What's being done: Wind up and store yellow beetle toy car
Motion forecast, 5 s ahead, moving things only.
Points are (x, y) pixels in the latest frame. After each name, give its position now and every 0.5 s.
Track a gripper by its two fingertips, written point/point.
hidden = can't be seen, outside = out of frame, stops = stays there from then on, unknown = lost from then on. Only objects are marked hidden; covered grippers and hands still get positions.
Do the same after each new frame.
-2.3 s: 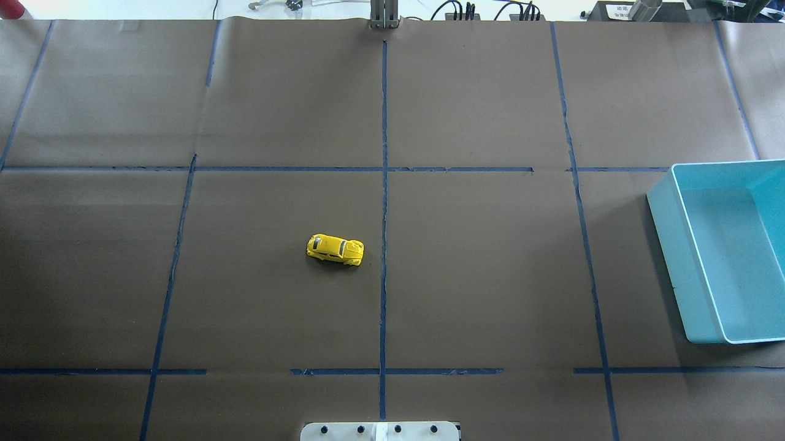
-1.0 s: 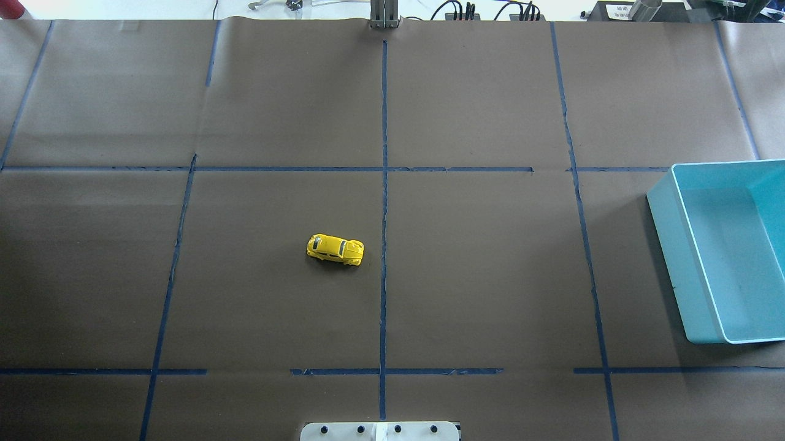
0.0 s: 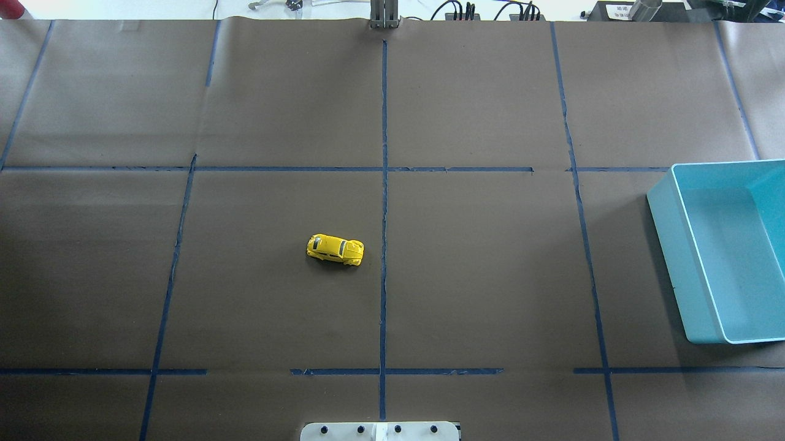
robot's left gripper: outside (27, 129)/(61, 152) (132, 123)/(160, 154) (247, 150)/(267, 187) (326, 180)/(346, 220) (361, 179)/(376, 222) (366, 194)/(367, 240) (365, 212)/(358, 258) (358, 216)/(349, 261) (356, 221)/(347, 264) (359, 229)/(348, 271)

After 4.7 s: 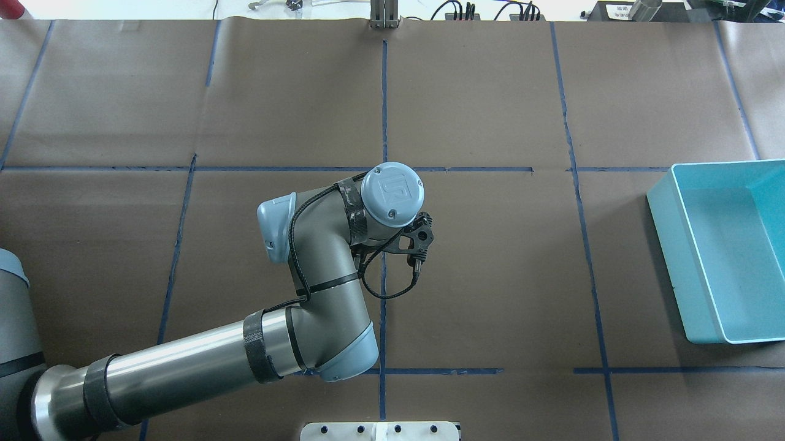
yellow beetle toy car: hidden hidden hidden (348, 230) (359, 217) (363, 223) (367, 229) (368, 236) (366, 237) (362, 238) (353, 238)
robot's left gripper: (357, 224)/(347, 267) (360, 232)/(349, 273) (358, 241)/(351, 264) (363, 217)/(357, 241) (376, 202)/(374, 228) (384, 210)/(380, 235) (388, 218)/(384, 243) (388, 223)/(386, 247) (388, 224)/(386, 248) (384, 225)/(381, 248) (374, 226)/(372, 249)

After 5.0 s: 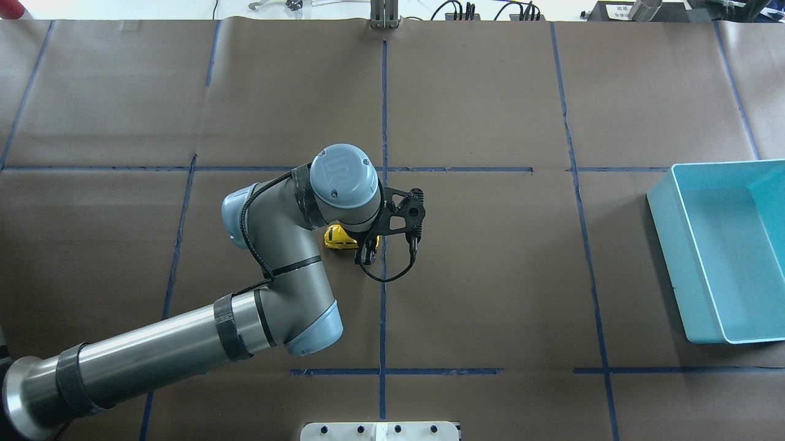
yellow beetle toy car: (352, 238) (337, 241) (326, 244) (316, 246) (309, 247) (344, 249) (455, 256) (532, 259) (555, 260) stops
robot's left gripper: (373, 226)/(371, 249) (360, 228)/(358, 252) (348, 231)/(345, 254) (338, 232)/(335, 256) (333, 234)/(330, 258) (331, 221)/(325, 263) (328, 215)/(322, 258) (318, 200)/(313, 244) (272, 163)/(272, 210) (187, 119)/(207, 161) (84, 88)/(125, 119)

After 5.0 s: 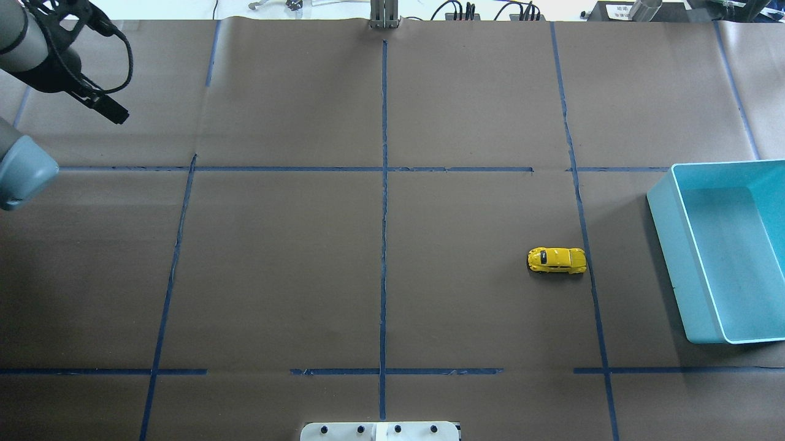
yellow beetle toy car: (557, 260) (557, 260) (557, 260) (557, 260) (557, 260) (557, 260) (557, 260) (557, 257) (558, 254) (568, 249) (604, 239)
robot's left gripper: (78, 87)/(120, 117) outside/(36, 119) outside outside outside stops
robot's right gripper: outside (777, 165)/outside (683, 167)/(711, 134) (612, 211)/(630, 170) (584, 253)/(596, 209) (557, 280)/(560, 233) (563, 279)/(560, 233) (554, 273)/(549, 230) (550, 269)/(546, 234) (550, 259)/(548, 240) (592, 247)/(591, 228)

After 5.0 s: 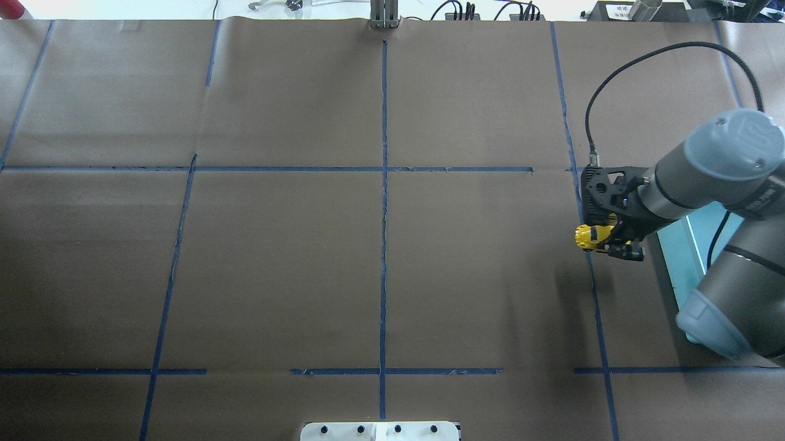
yellow beetle toy car: (606, 239) (701, 242) (762, 242) (753, 237) (750, 246) (740, 250) (731, 255) stops
robot's right gripper: (598, 247)/(596, 227) (714, 240)/(709, 219) (767, 251)/(759, 230) (750, 241)/(743, 222) (745, 250)/(738, 232) (730, 259)/(723, 241) (724, 259)/(717, 241) (726, 262)/(717, 239) (727, 266)/(713, 229) (772, 254)/(761, 212) outside

